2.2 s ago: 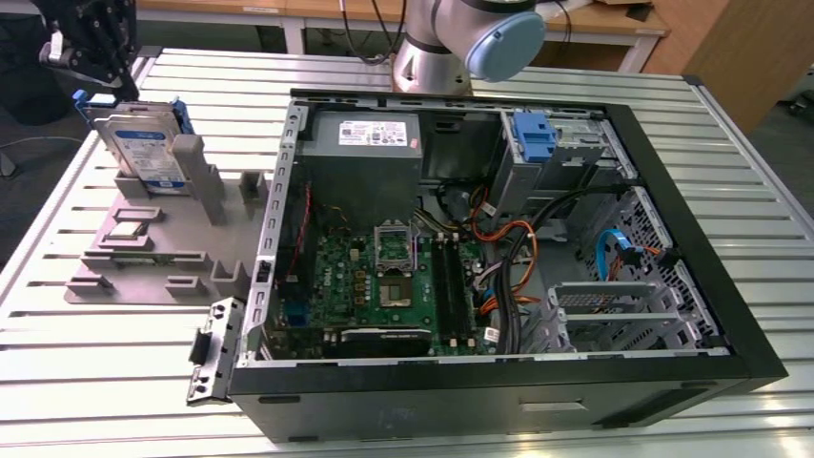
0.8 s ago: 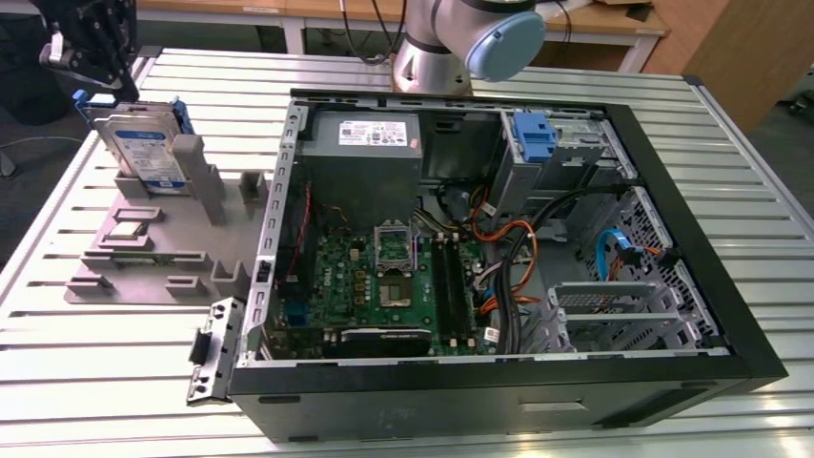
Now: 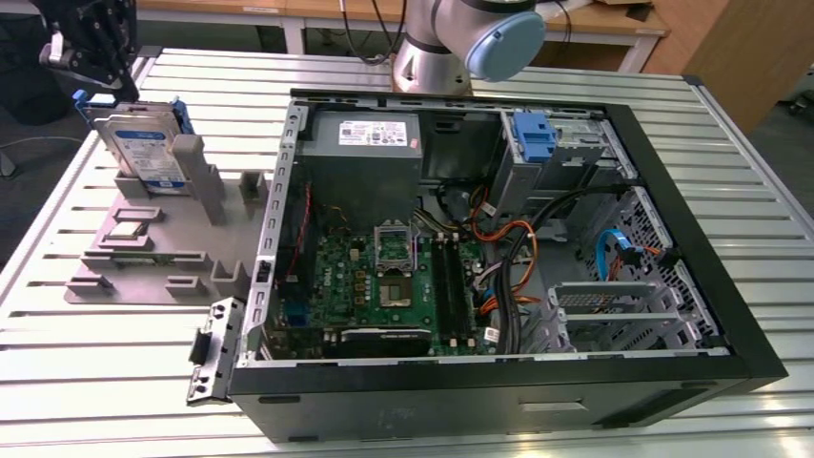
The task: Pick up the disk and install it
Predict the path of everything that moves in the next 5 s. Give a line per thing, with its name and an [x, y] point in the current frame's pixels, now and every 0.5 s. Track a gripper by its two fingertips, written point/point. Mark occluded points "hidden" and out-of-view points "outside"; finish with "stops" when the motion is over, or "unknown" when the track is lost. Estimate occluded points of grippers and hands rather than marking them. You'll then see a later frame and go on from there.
black robot gripper: [128, 102]/[134, 98] [124, 106]/[135, 93] [120, 109]/[137, 88] [116, 113]/[138, 83] [116, 117]/[140, 84] [119, 120]/[141, 88] [120, 123]/[142, 92] [122, 127]/[143, 95] [124, 130]/[144, 99] [126, 133]/[146, 103] [127, 137]/[147, 107]

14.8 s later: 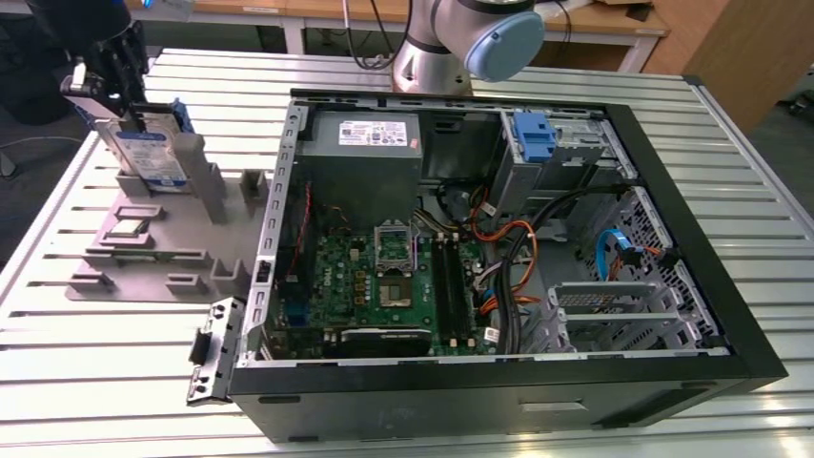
hard disk in blue caddy: [146, 145] [145, 143] [145, 142] [144, 140] [144, 140] [144, 140] [143, 139] [141, 134] stops
black robot gripper: [134, 131]/[141, 120] [132, 130]/[140, 119] [131, 129]/[138, 118] [130, 127]/[137, 116] [130, 127]/[137, 116] [130, 127]/[137, 115] [129, 125]/[136, 114] [126, 120]/[134, 109] [123, 116]/[131, 104] stops

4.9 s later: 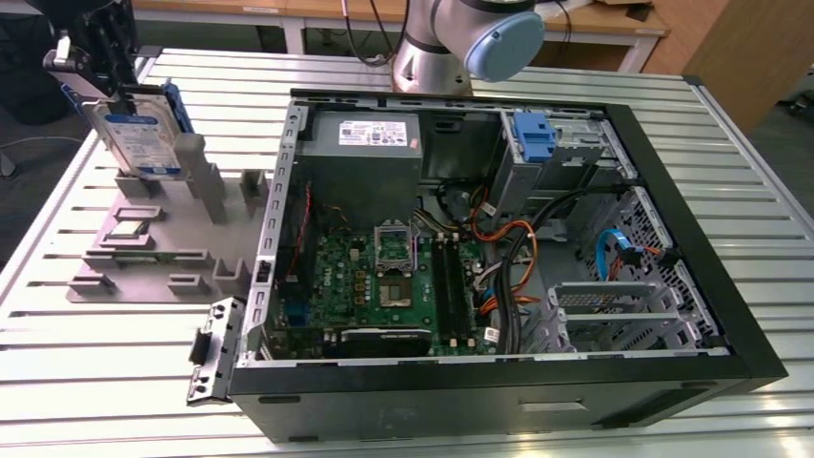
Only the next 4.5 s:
hard disk in blue caddy: [139, 129] [137, 127] [135, 123] [134, 118] [131, 115] [130, 112] [128, 109] [126, 104] [125, 101] [123, 98]
black robot gripper: [123, 114]/[131, 103] [122, 112]/[129, 100] [119, 108]/[127, 96] [117, 103]/[125, 92] [114, 99]/[121, 87] [112, 95]/[119, 84] [110, 92]/[118, 80] [106, 85]/[114, 74] [104, 81]/[111, 70] [102, 79]/[109, 67]

